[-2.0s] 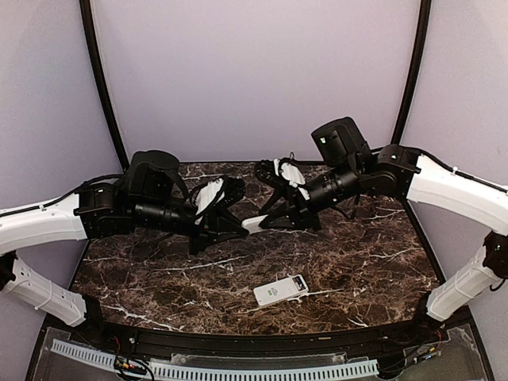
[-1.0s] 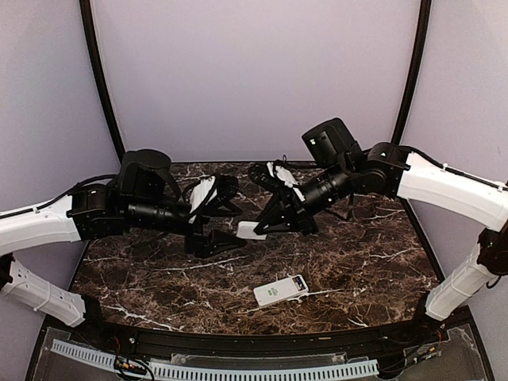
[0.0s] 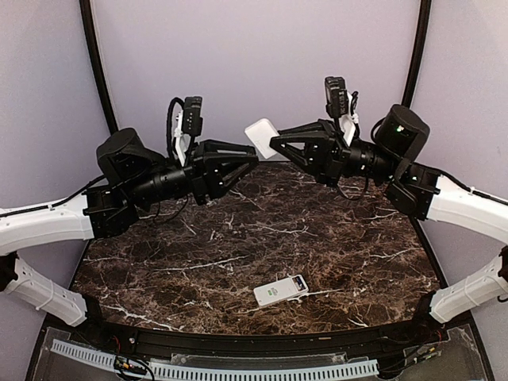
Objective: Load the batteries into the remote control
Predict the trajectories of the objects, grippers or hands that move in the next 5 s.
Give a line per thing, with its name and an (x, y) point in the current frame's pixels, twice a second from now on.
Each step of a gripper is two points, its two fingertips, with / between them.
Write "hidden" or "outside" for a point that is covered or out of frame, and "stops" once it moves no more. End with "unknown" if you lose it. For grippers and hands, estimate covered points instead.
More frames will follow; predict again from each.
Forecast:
white battery cover: (263, 138) (260, 144) (262, 153) (262, 188) (264, 192) (265, 193) (266, 193) (266, 194) (268, 195) (281, 205) (314, 226)
robot's left gripper: (254, 151)/(257, 160) (260, 148)/(260, 150) (261, 155)/(261, 155) (259, 188)/(259, 188) (263, 194)/(263, 194) (263, 195)/(263, 195) (265, 196)/(265, 196) (265, 196)/(265, 196) (265, 197)/(267, 197) (255, 200)/(265, 204) (263, 260)/(274, 287)
robot's right gripper: (271, 142)/(270, 140) (268, 147)/(268, 145) (267, 172)/(268, 152) (278, 211)/(279, 160) (271, 218)/(264, 176) (269, 209)/(264, 180) (268, 208)/(264, 181) (266, 207)/(262, 184) (266, 208)/(262, 184) (279, 213)/(276, 190) (315, 236)/(314, 215)

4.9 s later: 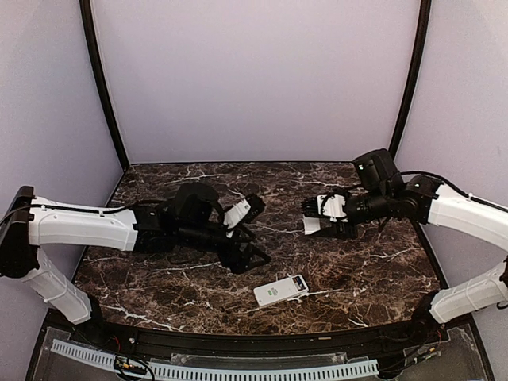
white battery cover: (312, 224) (318, 232) (318, 235) (317, 240) (306, 251) (290, 265) (277, 279) (276, 282) (277, 288) (276, 297) (266, 300)
white remote control: (281, 291) (281, 291) (281, 291) (263, 289) (253, 288) (251, 287) (249, 287) stops
robot's left gripper: (255, 239)/(269, 260) (262, 280)/(268, 308) (261, 284)/(263, 302) (248, 282)/(247, 300) (228, 275)/(224, 298) (223, 247)/(228, 275) (199, 256)/(220, 264) (204, 267)/(223, 274) (209, 275)/(224, 280) (207, 278)/(223, 283) (203, 277)/(219, 283)
robot's right gripper: (311, 234)/(309, 213) (317, 243)/(316, 223) (318, 246)/(316, 225) (318, 253)/(316, 233) (311, 263)/(308, 244) (286, 264)/(284, 246) (274, 289)/(274, 273) (272, 291)/(275, 277) (274, 297)/(277, 283) (274, 306)/(276, 292) (268, 309)/(270, 296)

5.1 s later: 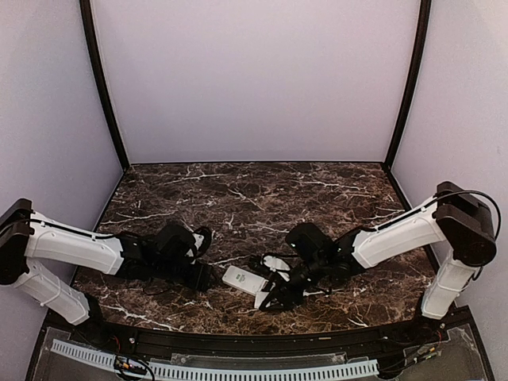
white battery cover: (263, 300) (266, 277) (268, 286) (270, 289) (269, 291) (266, 293) stops
robot's left gripper: (202, 274)/(218, 279) (204, 271)/(221, 276) (207, 271)/(224, 277) (207, 271)/(224, 278) (208, 270)/(226, 277) (213, 262)/(232, 270) (213, 262)/(232, 270) (213, 262)/(232, 270) (213, 262)/(232, 270) (212, 264)/(231, 272) (210, 269)/(227, 276)
robot's right gripper: (261, 309)/(263, 296) (261, 287)/(269, 273) (267, 297)/(275, 284) (267, 298)/(275, 284) (266, 303)/(273, 289) (264, 303)/(272, 289) (261, 302)/(270, 286) (260, 303)/(271, 287) (259, 305)/(271, 287) (256, 280)/(269, 265) (273, 292)/(273, 292)

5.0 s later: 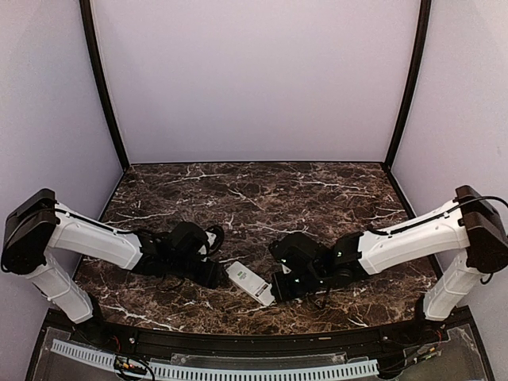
robot's left gripper: (210, 270)/(227, 276) (211, 268)/(227, 274) (211, 268)/(228, 275) (211, 265)/(228, 271) (211, 263)/(228, 269) (210, 260)/(228, 266) (213, 261)/(231, 266) stops
robot's right gripper: (272, 290)/(272, 290) (264, 292)/(264, 292) (262, 293)/(262, 293) (262, 291)/(262, 291) (257, 287)/(258, 287) (269, 291)/(282, 294) (270, 301)/(282, 305) (271, 298)/(281, 302) (266, 296)/(275, 300) (265, 295)/(273, 299) (263, 292)/(271, 296)

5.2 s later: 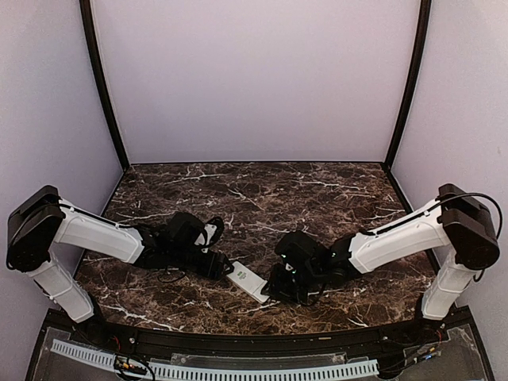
robot's left gripper: (216, 263)/(233, 269) (216, 264)/(233, 269) (216, 263)/(233, 269) (216, 263)/(233, 269) (216, 263)/(233, 269) (216, 263)/(233, 269) (216, 263)/(233, 269) (218, 264)/(233, 269) (224, 266)/(237, 271) (226, 264)/(238, 268) (216, 251)/(235, 257)
robot's right gripper: (263, 291)/(271, 296) (266, 292)/(276, 296) (263, 272)/(263, 272) (257, 275)/(257, 275) (258, 288)/(258, 288) (255, 280)/(255, 280) (276, 301)/(276, 301) (277, 305)/(277, 305) (265, 298)/(265, 298) (264, 297)/(264, 297) (262, 280)/(288, 273)

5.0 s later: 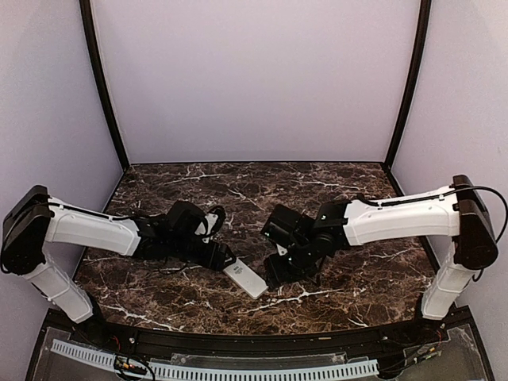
white battery cover: (256, 288) (256, 288) (256, 288) (256, 286) (252, 269) (235, 220) (231, 212) (231, 215) (231, 216) hidden hidden
white remote control: (245, 277) (245, 277) (245, 277) (244, 275) (238, 255) (223, 194) (221, 180) (220, 182) (223, 187) (223, 213) (217, 253)
robot's left gripper: (217, 254)/(235, 260) (180, 219)/(207, 222) (170, 216)/(198, 218) (169, 217)/(196, 219) (168, 210)/(192, 212) (199, 200)/(205, 217) (225, 177)/(222, 203) (231, 183)/(228, 198) (230, 185)/(229, 200) (219, 218)/(236, 225) (215, 258)/(230, 267)
robot's right gripper: (267, 282)/(288, 277) (222, 271)/(246, 251) (229, 279)/(247, 264) (233, 278)/(246, 268) (224, 254)/(237, 246) (210, 187)/(220, 177) (210, 178)/(214, 165) (212, 181)/(215, 167) (212, 185)/(221, 160) (249, 161)/(276, 146) (248, 182)/(276, 167)

